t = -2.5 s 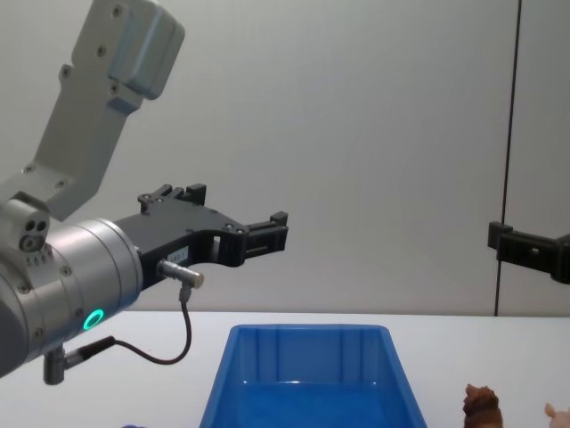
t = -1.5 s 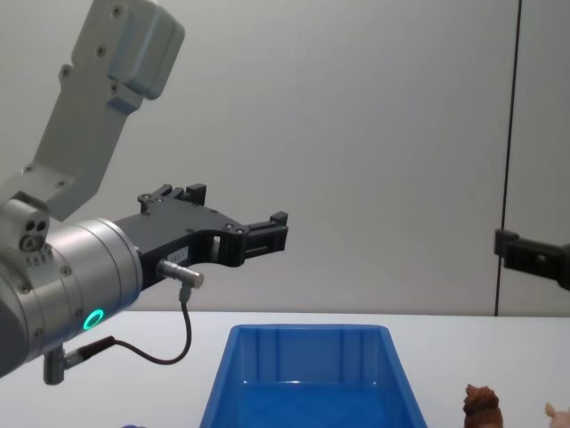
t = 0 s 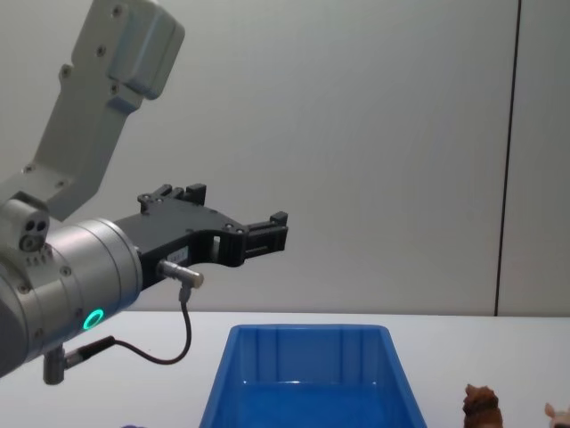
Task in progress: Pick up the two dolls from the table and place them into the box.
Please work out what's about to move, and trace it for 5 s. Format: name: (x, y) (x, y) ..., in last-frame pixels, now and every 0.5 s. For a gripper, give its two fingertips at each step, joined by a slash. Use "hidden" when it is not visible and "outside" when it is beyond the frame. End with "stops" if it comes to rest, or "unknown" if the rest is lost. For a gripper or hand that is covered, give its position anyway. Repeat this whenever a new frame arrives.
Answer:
pink toy pig: (562, 422) (562, 422) (562, 422) (560, 393) (527, 322) (435, 289) (359, 384) (348, 421) stops
robot's right gripper: outside outside outside outside (525, 362)/(552, 354) (432, 317)/(456, 306) (333, 362)/(366, 344) (303, 367)/(365, 337) (380, 344)/(445, 322) (452, 392)/(518, 370) outside/(537, 423)

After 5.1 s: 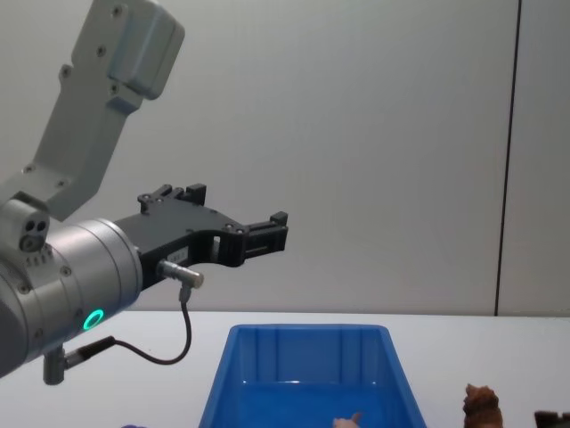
pink toy pig: (348, 424) (348, 424) (348, 424) (348, 424) (348, 424) (364, 424) hidden hidden hidden hidden hidden
brown toy lion: (484, 415) (482, 413) (480, 411) (453, 350) (420, 275) (341, 360) (321, 387) (318, 391) (314, 395) stops
robot's left gripper: (200, 194)/(276, 221) (200, 194)/(276, 221) (200, 194)/(276, 221) (200, 194)/(276, 221) (200, 194)/(276, 221) (200, 194)/(276, 221) (200, 194)/(276, 221) (200, 194)/(276, 221) (180, 221)/(258, 250) (138, 288)/(216, 320) (106, 339)/(181, 373)
robot's right gripper: outside outside outside (482, 369)/(501, 364) (431, 281)/(450, 275) (363, 308)/(386, 300) (349, 309)/(401, 294) (420, 295)/(481, 276) (458, 294)/(517, 272) (469, 294)/(528, 270) (472, 294)/(531, 270)

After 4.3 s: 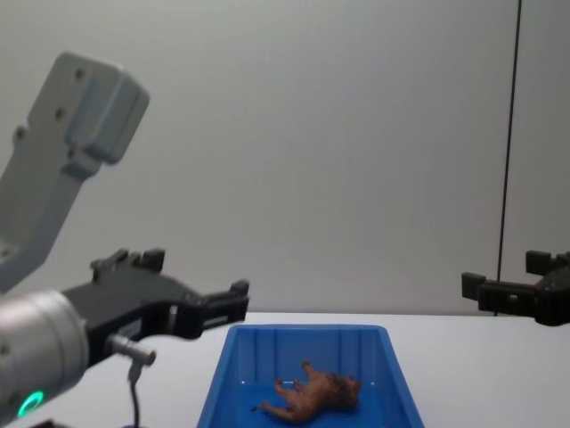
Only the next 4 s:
round blue toy: (133, 426) (133, 426) hidden hidden (133, 426) (134, 423) (142, 403) (205, 325) (276, 390)
robot's left gripper: (158, 257)/(237, 287) (113, 321)/(191, 354) (102, 366)/(173, 403) (93, 393)/outside (102, 417)/outside outside (125, 410)/(136, 418) (193, 311)/(201, 317) (279, 259)/(303, 273)

